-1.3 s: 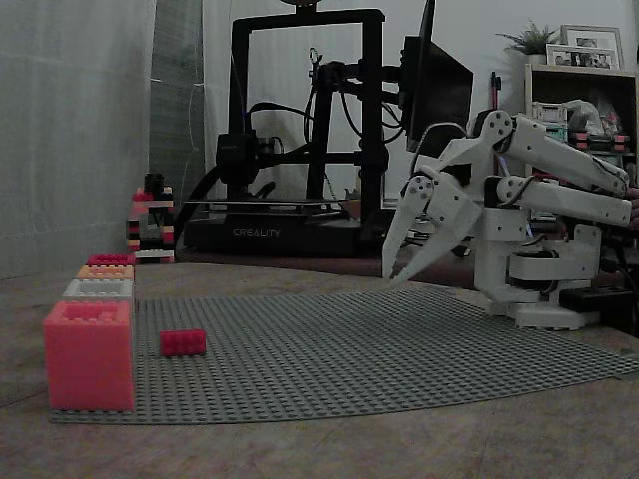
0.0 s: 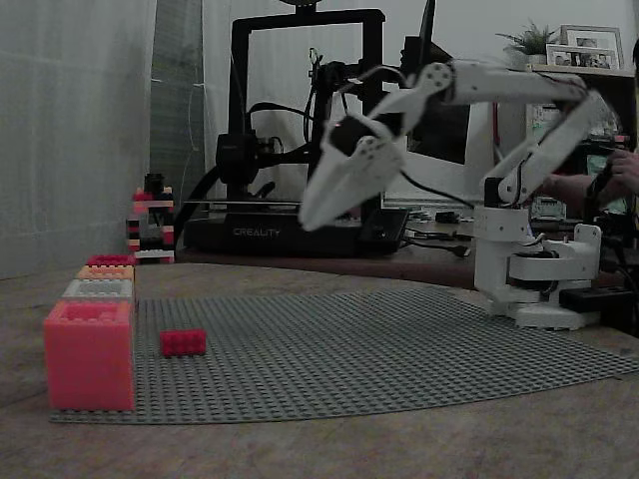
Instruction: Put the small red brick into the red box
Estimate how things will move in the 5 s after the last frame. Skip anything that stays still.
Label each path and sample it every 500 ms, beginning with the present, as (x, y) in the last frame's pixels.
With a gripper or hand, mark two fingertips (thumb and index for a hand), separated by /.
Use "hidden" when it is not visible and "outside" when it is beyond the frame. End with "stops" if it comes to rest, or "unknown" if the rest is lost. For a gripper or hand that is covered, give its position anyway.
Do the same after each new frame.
small red brick: (183, 342) (183, 342) (183, 342) (182, 336) (180, 305) (178, 273) (144, 246) (119, 236) (103, 249) (104, 259) (104, 259)
human hand on the left: (519, 182)/(509, 187) (509, 180)/(499, 186) (499, 178)/(488, 184) (491, 177)/(479, 184) (492, 177)/(480, 184) (492, 178)/(480, 184) (479, 179)/(469, 185) (469, 182)/(461, 189) (469, 182)/(461, 188) (501, 145)/(490, 141) (559, 185)/(547, 187)
human hand on the right: (615, 162)/(611, 155) (604, 158)/(599, 151) (594, 154)/(588, 148) (585, 151)/(578, 145) (587, 150)/(580, 144) (589, 150)/(582, 143) (576, 150)/(567, 151) (567, 152)/(555, 158) (567, 153)/(555, 160) (585, 146)/(576, 147) (633, 178)/(628, 172)
gripper: (308, 227)/(308, 227) (235, 274)/(233, 273) (201, 313)/(197, 312) (195, 339)/(193, 341) (190, 351)/(189, 351) (183, 284)/(178, 281) (148, 198)/(142, 194) (115, 242)/(111, 238) (112, 245)/(105, 237) (127, 225)/(127, 225) (285, 212)/(285, 212)

